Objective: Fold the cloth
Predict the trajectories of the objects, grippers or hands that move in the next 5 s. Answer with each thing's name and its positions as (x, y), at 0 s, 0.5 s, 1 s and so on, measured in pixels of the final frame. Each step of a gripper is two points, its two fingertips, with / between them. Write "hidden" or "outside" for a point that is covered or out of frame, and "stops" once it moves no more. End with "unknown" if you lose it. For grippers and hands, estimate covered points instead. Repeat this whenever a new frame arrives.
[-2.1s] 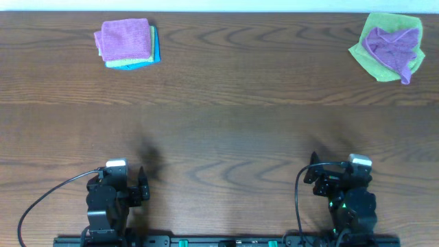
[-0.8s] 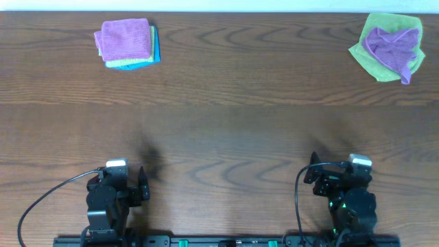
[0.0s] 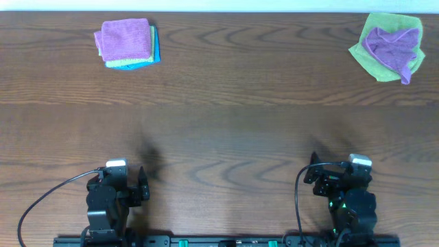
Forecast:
purple cloth: (392, 51) (392, 51) (392, 51) (392, 51) (392, 51) (392, 51) (392, 51) (392, 51) (386, 43) (364, 36) (301, 54)
robot's right gripper: (314, 154)/(349, 161) (314, 153)/(349, 160) (323, 130)/(357, 136) (333, 72)/(371, 83) (380, 63)/(415, 78) (401, 58)/(432, 72) (397, 55)/(412, 62) (382, 63)/(399, 72) (395, 60)/(395, 60) (369, 22)/(369, 22) (314, 14)/(314, 14)

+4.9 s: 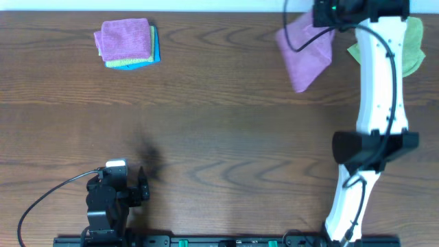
purple cloth: (306, 49) (281, 70) (332, 145) (294, 132) (264, 121) (264, 121) (264, 121) (264, 121) (264, 121) (266, 118) (267, 114)
robot's right gripper: (319, 14)/(319, 14) (323, 31)/(323, 31) (361, 125)/(361, 125) (281, 93)/(299, 89) (296, 106)/(307, 104) (279, 111)/(279, 111) (248, 116)/(248, 116) (253, 121)/(253, 121) (285, 118)/(285, 118) (299, 111)/(299, 111) (303, 112)/(303, 112)

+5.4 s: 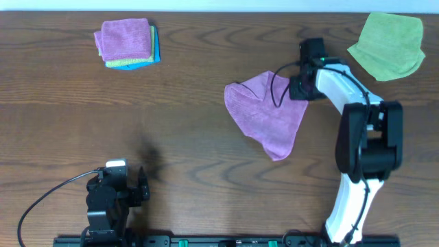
purple cloth: (269, 111) (270, 105) (272, 98) (273, 92) stops
robot's right gripper: (303, 94)/(303, 94) (301, 70)/(301, 70) (296, 59)/(296, 59) (299, 64)/(299, 64) (297, 67)/(297, 67) (299, 52)/(299, 52) (306, 40)/(306, 40) (311, 86)/(311, 86) (302, 108)/(302, 108) (300, 113)/(300, 113) (323, 132)/(323, 132)

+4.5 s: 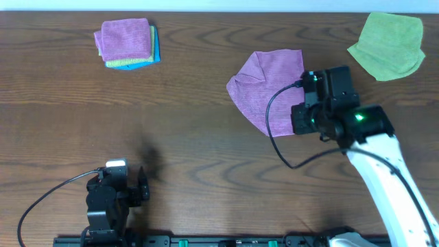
robot's left gripper: (109, 171)/(143, 169) (109, 171)/(143, 169) (109, 171)/(143, 169) (109, 171)/(143, 169) (109, 171)/(143, 169) (138, 155)/(169, 163) (178, 168)/(196, 193) (183, 166)/(197, 195) (171, 158)/(189, 174) (188, 159)/(205, 171) (228, 127)/(254, 141)
robot's right gripper: (300, 113)/(300, 113) (323, 132)/(323, 132) (310, 148)/(319, 148) (284, 129)/(318, 137) (261, 124)/(282, 127) (271, 117)/(298, 120) (282, 101)/(311, 101) (281, 101)/(313, 102) (293, 102)/(328, 104) (339, 171)/(383, 178) (319, 191)/(357, 197)

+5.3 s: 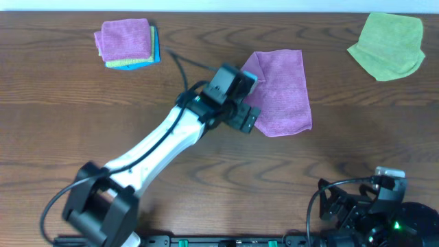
purple cloth: (273, 92) (273, 92) (273, 92) (273, 92) (273, 92) (272, 91) (270, 89) (268, 88) (266, 86) stops
robot's left gripper: (229, 101)/(256, 117) (217, 74)/(242, 92) (240, 76)/(265, 95) (246, 66)/(269, 86) (237, 63)/(257, 85) (237, 65)/(256, 88) (240, 61)/(257, 81) (228, 53)/(245, 72) (202, 38)/(219, 52) (197, 57)/(212, 72) (196, 42)/(220, 51)
robot's right gripper: (320, 180)/(358, 185) (317, 166)/(354, 174) (319, 163)/(357, 171) (323, 161)/(362, 170) (322, 160)/(361, 169) (320, 158)/(359, 168) (320, 158)/(359, 168) (320, 159)/(359, 169) (320, 160)/(358, 169) (319, 147)/(356, 156) (314, 126)/(350, 133)

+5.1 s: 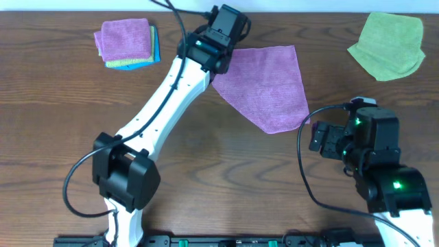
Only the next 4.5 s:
robot's left gripper: (193, 48)/(217, 57) (174, 72)/(198, 76) (173, 128)/(201, 130) (194, 123)/(222, 124) (189, 98)/(211, 96) (201, 83)/(219, 81) (206, 82)/(223, 79) (213, 82)/(228, 79) (228, 87)/(240, 83) (240, 78)/(245, 74)
robot's right gripper: (314, 124)/(349, 131) (332, 110)/(366, 119) (335, 127)/(370, 136) (317, 128)/(345, 135) (299, 107)/(299, 107) (290, 102)/(290, 102) (286, 100)/(286, 100) (278, 100)/(278, 100) stops

